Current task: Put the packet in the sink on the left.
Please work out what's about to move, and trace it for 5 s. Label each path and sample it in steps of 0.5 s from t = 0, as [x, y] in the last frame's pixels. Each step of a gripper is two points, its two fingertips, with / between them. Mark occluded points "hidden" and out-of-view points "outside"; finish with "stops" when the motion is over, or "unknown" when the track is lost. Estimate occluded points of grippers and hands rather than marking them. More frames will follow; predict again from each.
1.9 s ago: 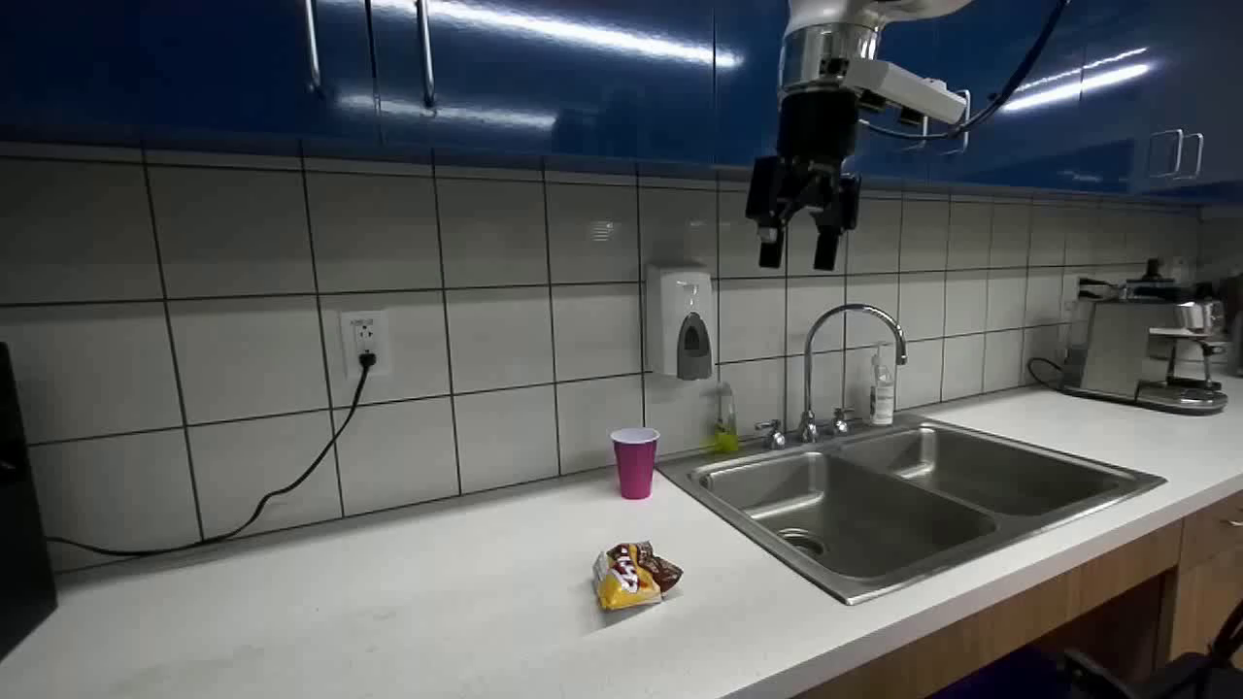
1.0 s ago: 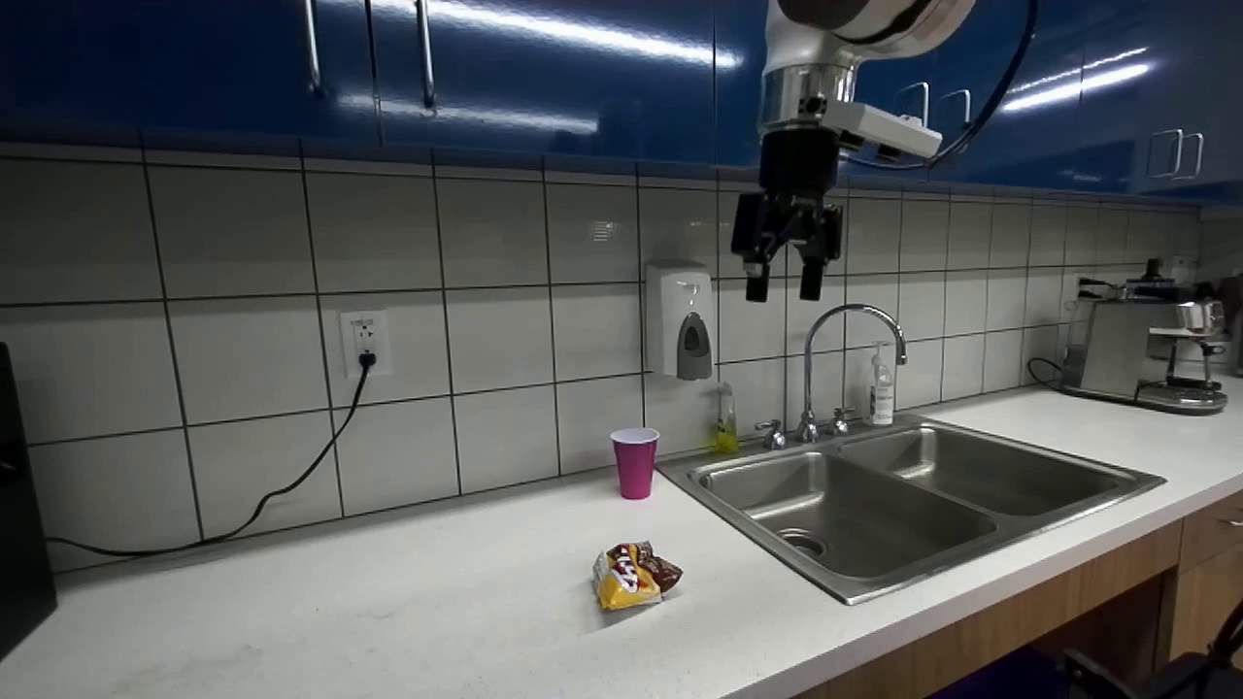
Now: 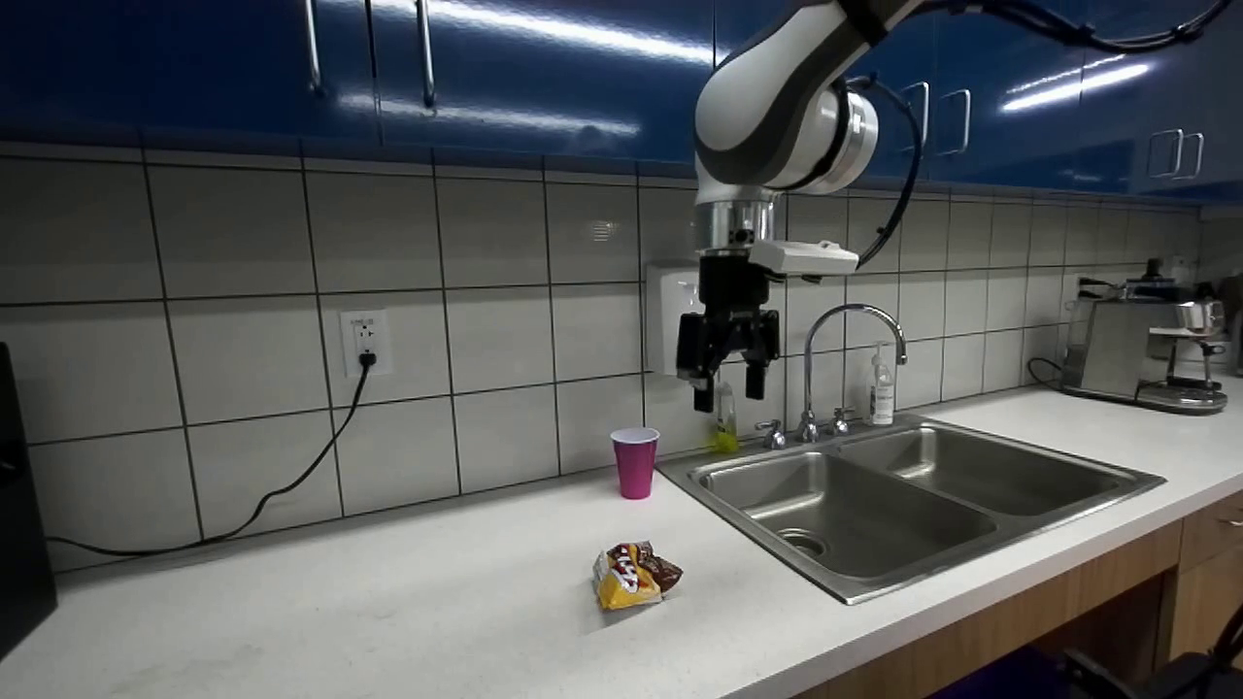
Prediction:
yellow and brown snack packet: [635, 577] [635, 577] [635, 577] [635, 577] [635, 577] [637, 576] [638, 575] [638, 573] [637, 569] [632, 548] [645, 519]
gripper: [750, 398]/[707, 411] [737, 449]/[693, 465] [712, 486]/[670, 507] [677, 497]/[636, 521] [657, 512]/[615, 535] [654, 532]/[610, 555] [657, 540]/[616, 561] [646, 557]/[631, 565] [640, 557]/[639, 557] [633, 540]/[632, 540] [634, 503]/[633, 503]

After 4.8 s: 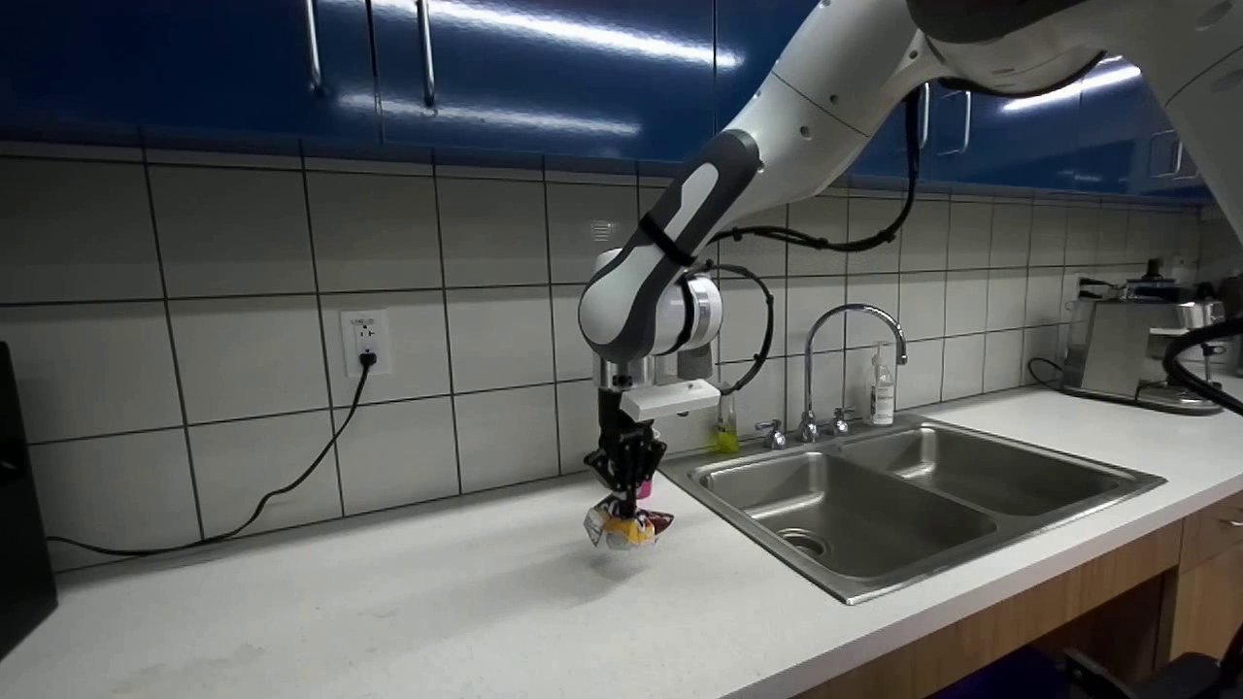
yellow and brown snack packet: [625, 524] [675, 511] [724, 498] [774, 486] [830, 482] [861, 481] [864, 489] [856, 497] [848, 503] stops
gripper: [628, 512]/[627, 513] [660, 502]/[660, 502] [717, 488]/[716, 488] [772, 473]/[772, 473] [832, 467]/[832, 467] [861, 468]/[861, 468] [862, 477]/[861, 477] [854, 486]/[854, 486] [847, 493]/[847, 493] stops

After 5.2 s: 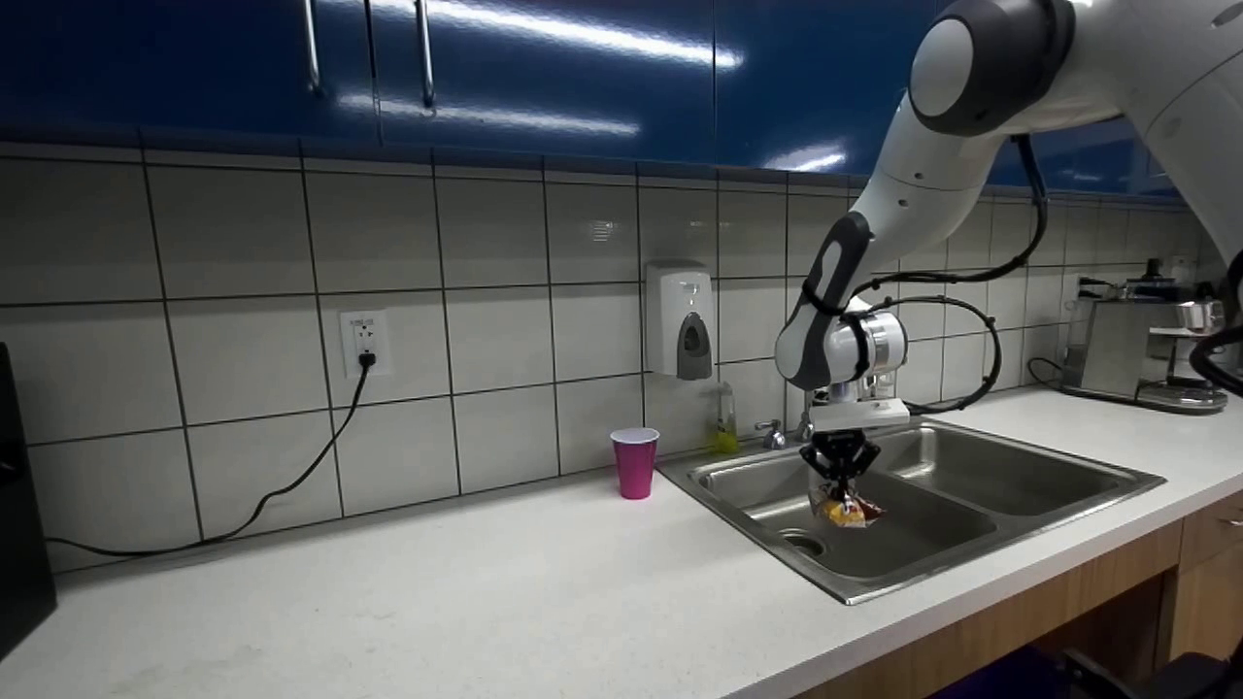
yellow and brown snack packet: [845, 509] [847, 521] [847, 539] [847, 556] stops
gripper: [844, 498]/[843, 498] [844, 509]/[844, 509] [848, 529]/[848, 529] [846, 545]/[845, 545] [845, 558]/[844, 558] [845, 560]/[843, 561] [859, 553]/[827, 557] [868, 532]/[818, 537] [871, 515]/[821, 521] [880, 505]/[833, 517] [895, 508]/[851, 525]

